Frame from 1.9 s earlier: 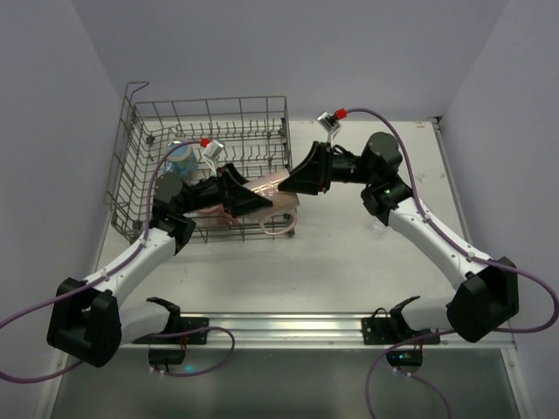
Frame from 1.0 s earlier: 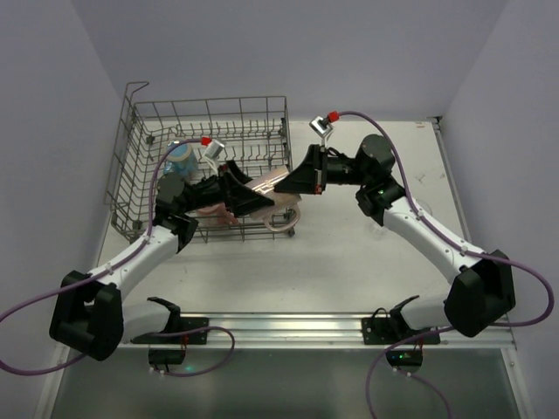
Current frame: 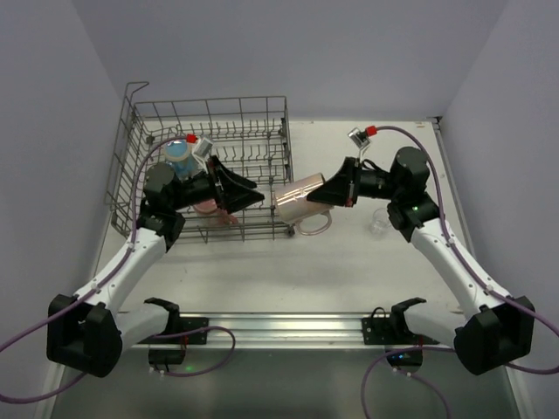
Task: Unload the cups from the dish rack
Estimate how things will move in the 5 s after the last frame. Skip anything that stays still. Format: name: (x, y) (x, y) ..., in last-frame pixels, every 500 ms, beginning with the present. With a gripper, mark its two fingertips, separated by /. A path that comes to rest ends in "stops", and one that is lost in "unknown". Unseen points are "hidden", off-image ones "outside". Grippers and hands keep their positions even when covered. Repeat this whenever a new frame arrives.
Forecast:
pale pink glossy mug: (302, 202) (328, 181) (350, 178) (346, 185) (347, 197) stops
robot's left gripper: (257, 185)/(264, 196) (215, 165)/(240, 170) (186, 181)/(217, 177) (174, 188)/(206, 179) (173, 188)/(205, 179) (176, 195)/(207, 186) (179, 201)/(210, 193) (184, 201)/(214, 190) (179, 200)/(209, 184) (189, 212)/(216, 194) (196, 214)/(222, 195)
robot's right gripper: (308, 195)/(308, 194) (330, 169)/(331, 170) (341, 167)/(342, 167) (334, 175)/(335, 175) (335, 191)/(336, 191) (335, 191)/(336, 191) (326, 196)/(341, 197) (333, 192)/(352, 195) (341, 197)/(360, 200) (342, 196)/(361, 200) (344, 201)/(363, 204)

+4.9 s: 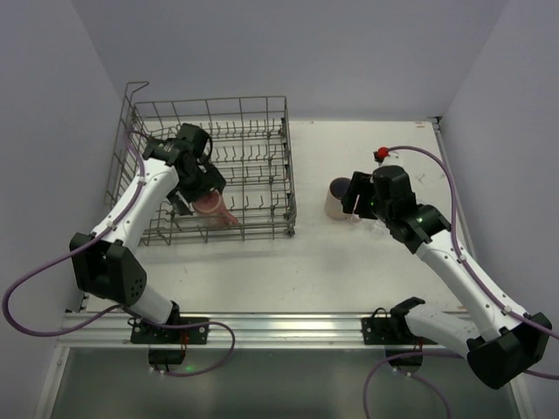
pink patterned mug: (213, 209) (213, 209) (213, 209) (213, 209) (213, 209) (212, 200) (223, 178) (247, 161) (255, 154) (262, 157) (271, 160)
robot's left gripper: (194, 213)/(221, 194) (197, 214)/(224, 195) (198, 215)/(224, 197) (199, 218)/(224, 201) (201, 218)/(225, 201) (199, 212)/(225, 197) (208, 185)/(234, 168) (233, 170)/(252, 162) (245, 156)/(257, 160) (255, 159)/(265, 164) (263, 164)/(273, 169)
robot's right gripper: (343, 200)/(363, 203) (344, 203)/(363, 206) (344, 204)/(363, 207) (343, 206)/(363, 209) (344, 206)/(363, 209) (344, 203)/(363, 206) (329, 200)/(350, 202) (294, 187)/(304, 193) (288, 184)/(289, 191) (281, 186)/(280, 188) (274, 187)/(273, 189)

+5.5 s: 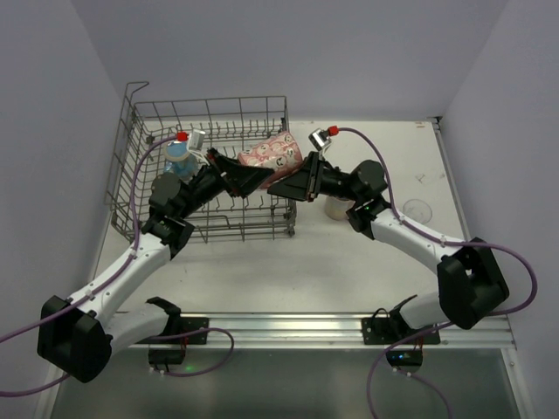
pink patterned mug: (271, 160) (270, 159) (270, 159) (268, 160) (270, 167) (292, 169) (342, 162) (372, 164) (362, 187) (344, 213) (343, 226)
robot's left gripper: (264, 164)/(273, 170) (264, 164)/(273, 169) (263, 163)/(272, 169) (263, 165)/(273, 171) (251, 158)/(261, 171) (231, 157)/(245, 171) (213, 163)/(234, 167) (218, 171)/(239, 173) (217, 174)/(240, 173) (192, 169)/(219, 161) (168, 176)/(198, 162)
robot's right gripper: (269, 189)/(268, 190) (268, 186)/(267, 187) (268, 185)/(267, 186) (267, 187)/(267, 188) (269, 191)/(269, 191) (286, 196)/(285, 196) (333, 170)/(336, 171) (370, 181)/(374, 182) (357, 198)/(361, 199) (342, 242)/(346, 241) (342, 246)/(346, 246)

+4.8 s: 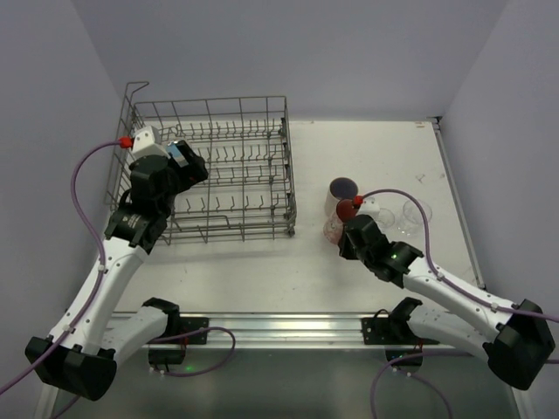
blue butterfly mug: (181, 161) (181, 161) (181, 161) hidden hidden (181, 161) (181, 161) (181, 161) (181, 161) (180, 158) (191, 128)
robot's left gripper: (172, 172)/(202, 159) (167, 180)/(197, 166) (165, 184)/(195, 170) (163, 184)/(194, 169) (156, 167)/(186, 154) (155, 158)/(186, 151) (163, 150)/(192, 146) (167, 155)/(195, 151) (169, 152)/(194, 149) (167, 152)/(193, 148) (161, 108)/(190, 101)
robot's right gripper: (340, 242)/(345, 242) (340, 248)/(344, 248) (336, 248)/(340, 248) (324, 247)/(345, 251) (322, 246)/(349, 251) (326, 252)/(352, 254) (324, 252)/(349, 252) (321, 254)/(346, 253) (321, 254)/(346, 253) (319, 253)/(344, 252) (308, 244)/(336, 243)

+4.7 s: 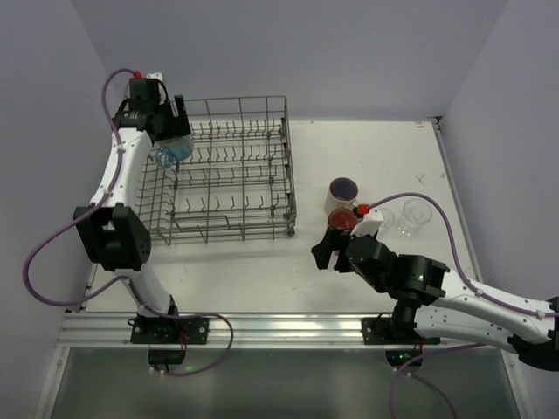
blue butterfly mug: (175, 143) (206, 113) (231, 138) (239, 148) (245, 153) (254, 161) (261, 161) stops
robot's left gripper: (160, 135)/(188, 129) (185, 106)/(208, 99) (220, 134)/(219, 124) (233, 145)/(220, 141) (239, 151)/(228, 142) (247, 158)/(236, 149) (257, 160)/(246, 150) stops
robot's right gripper: (313, 248)/(339, 247) (302, 236)/(327, 233) (279, 216)/(294, 209) (259, 209)/(268, 196) (255, 207)/(259, 192) (256, 200)/(258, 188) (253, 197)/(254, 187) (254, 193)/(254, 185) (252, 189)/(252, 184) (254, 186)/(254, 183) (255, 184)/(255, 182)

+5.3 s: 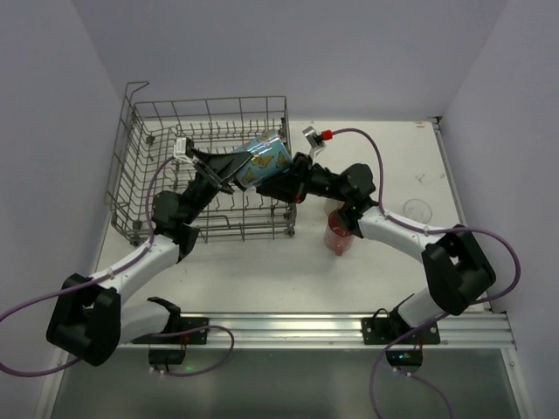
blue butterfly mug: (262, 162) (275, 174) (319, 163) (366, 160) (408, 169) (425, 171) (413, 164) (402, 157) (394, 155) (389, 158) (385, 162)
robot's left gripper: (261, 162)/(251, 153) (244, 156)/(233, 152) (240, 154)/(237, 152) (241, 158)/(242, 156) (245, 164)/(246, 162) (248, 165)/(247, 162) (250, 166)/(249, 162) (253, 167)/(252, 161) (255, 168)/(253, 162) (256, 170)/(254, 163) (257, 173)/(255, 166)
robot's right gripper: (257, 189)/(257, 187) (272, 200)/(272, 198) (306, 185)/(306, 183) (354, 181)/(357, 182) (397, 188)/(401, 190) (413, 190)/(417, 192) (409, 178)/(413, 180) (394, 172)/(398, 174) (388, 170)/(392, 171) (384, 175)/(389, 176) (379, 177)/(383, 179)

